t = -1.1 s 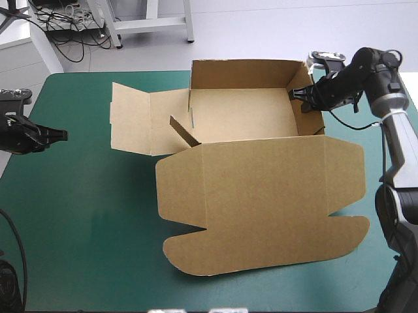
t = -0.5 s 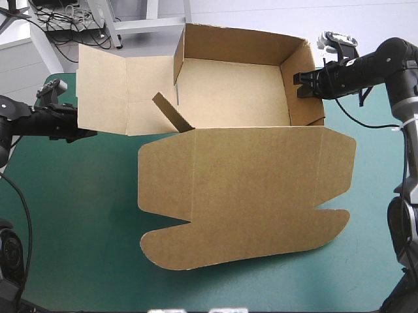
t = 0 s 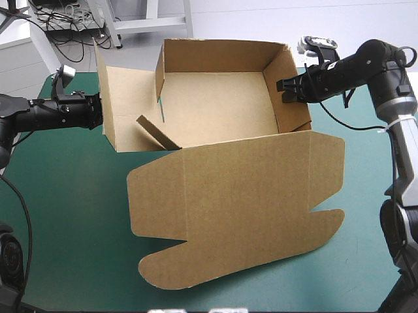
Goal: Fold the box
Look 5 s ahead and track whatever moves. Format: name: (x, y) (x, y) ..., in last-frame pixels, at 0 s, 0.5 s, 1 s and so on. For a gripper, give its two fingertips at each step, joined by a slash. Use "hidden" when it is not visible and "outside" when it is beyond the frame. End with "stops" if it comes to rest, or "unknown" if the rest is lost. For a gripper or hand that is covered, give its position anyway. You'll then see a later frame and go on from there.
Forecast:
brown cardboard box: (227, 158) (213, 157) (195, 170) (182, 180) (184, 186) (196, 190) (205, 202) (208, 217) (207, 215) (206, 213) (205, 213)
left gripper: (118, 108)/(118, 112) (128, 102)/(128, 106) (134, 112)/(134, 116) (124, 125)/(124, 130) (123, 133)/(121, 137) (134, 133)/(130, 137) (147, 141)/(142, 143) (154, 155)/(148, 156) (156, 152)/(149, 152) (161, 144)/(153, 144) (156, 110)/(147, 112)
right gripper: (283, 98)/(288, 98) (267, 96)/(272, 97) (243, 101)/(248, 101) (226, 108)/(231, 108) (227, 114)/(233, 114) (240, 120)/(245, 120) (252, 135)/(257, 135) (256, 153)/(261, 153) (254, 147)/(262, 147) (249, 136)/(263, 135) (251, 111)/(268, 109)

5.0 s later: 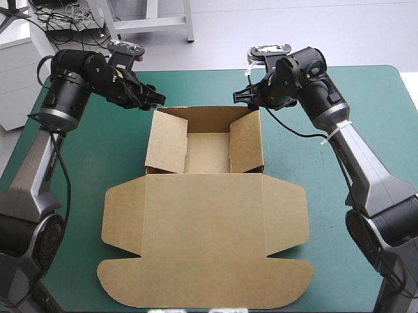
brown cardboard box: (205, 213) (205, 213) (206, 214) (207, 216) (265, 202) (355, 178) (370, 179) (369, 185) (368, 190) stops
left gripper: (155, 106)/(146, 108) (94, 99)/(78, 100) (62, 131)/(45, 131) (49, 186)/(35, 187) (54, 226)/(41, 228) (69, 257)/(55, 259) (71, 261)/(57, 264) (70, 260)/(56, 263) (72, 259)/(59, 262) (84, 261)/(72, 264) (84, 262)/(72, 265)
right gripper: (251, 108)/(269, 107) (245, 117)/(263, 116) (245, 129)/(260, 128) (249, 143)/(257, 141) outside outside outside outside outside (380, 192)/(410, 193) (359, 262)/(384, 265)

